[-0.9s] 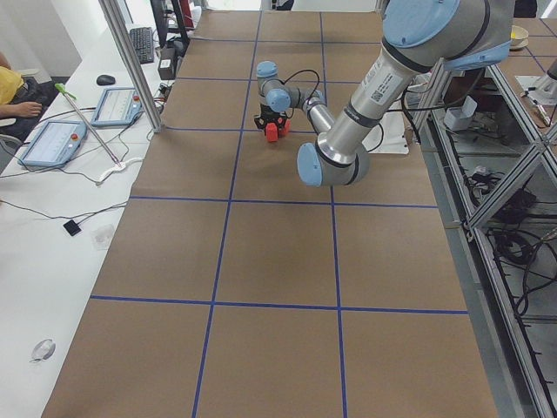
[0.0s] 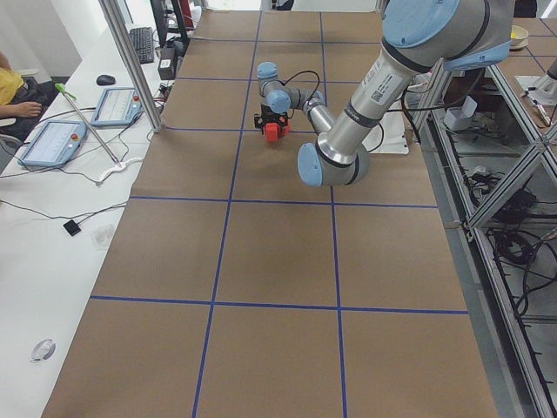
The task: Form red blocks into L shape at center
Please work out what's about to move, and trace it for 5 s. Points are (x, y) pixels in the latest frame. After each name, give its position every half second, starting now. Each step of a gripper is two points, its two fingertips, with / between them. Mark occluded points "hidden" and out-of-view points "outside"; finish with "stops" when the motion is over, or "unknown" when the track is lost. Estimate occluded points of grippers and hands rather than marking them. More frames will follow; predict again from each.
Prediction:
robot's left gripper: (265, 134)/(279, 134) (262, 131)/(281, 130) (258, 119)/(278, 119) (234, 130)/(255, 130) (218, 162)/(238, 154) (230, 209)/(245, 192) (229, 279)/(243, 253) (238, 306)/(249, 276) stops

